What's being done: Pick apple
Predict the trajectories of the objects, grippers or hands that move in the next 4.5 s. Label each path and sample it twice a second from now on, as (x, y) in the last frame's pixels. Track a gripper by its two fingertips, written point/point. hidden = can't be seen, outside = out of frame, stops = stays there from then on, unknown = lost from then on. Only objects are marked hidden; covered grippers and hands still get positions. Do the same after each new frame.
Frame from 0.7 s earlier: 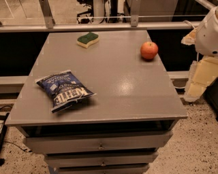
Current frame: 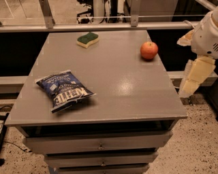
red apple: (149, 51) (149, 51) (149, 51) (149, 51) (149, 51) (149, 51) (149, 51) (148, 51) (146, 48) (144, 42)
robot gripper: (183, 95)/(178, 42) (175, 81)/(176, 36) (166, 67)/(173, 29) (159, 58)/(170, 26) (152, 58)/(163, 30) (147, 59)/(159, 35) (145, 59)/(154, 39) (142, 57)/(148, 44) (141, 53)/(145, 42) (140, 47)/(144, 35)

